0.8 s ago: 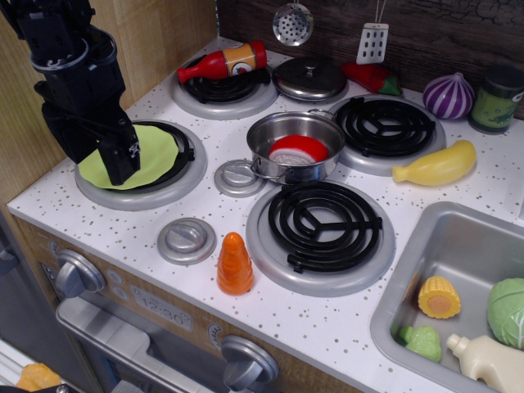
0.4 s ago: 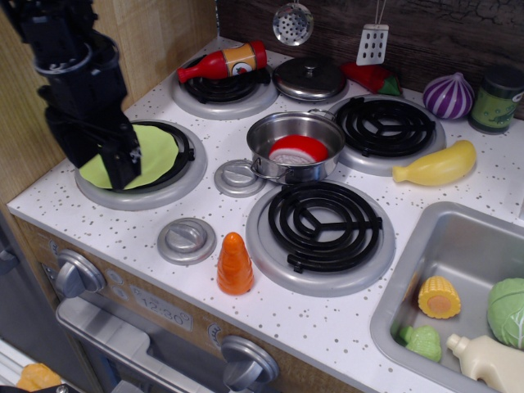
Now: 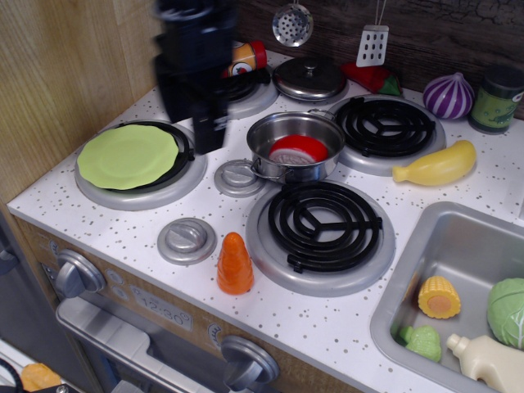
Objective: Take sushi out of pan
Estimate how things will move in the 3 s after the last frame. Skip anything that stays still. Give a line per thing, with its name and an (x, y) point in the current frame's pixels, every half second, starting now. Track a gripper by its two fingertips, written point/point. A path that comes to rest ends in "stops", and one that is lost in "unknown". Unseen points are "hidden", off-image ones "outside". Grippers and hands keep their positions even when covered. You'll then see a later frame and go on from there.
red and white toy sushi: (297, 151) (297, 151) (297, 151) (297, 151) (298, 149) (306, 143) (328, 135)
black robot gripper: (207, 150)/(177, 120) (269, 136)/(247, 104) (291, 138)/(281, 105) (299, 151)/(298, 116) (299, 158)/(299, 129) (312, 159)/(304, 138) (354, 152)/(324, 132)

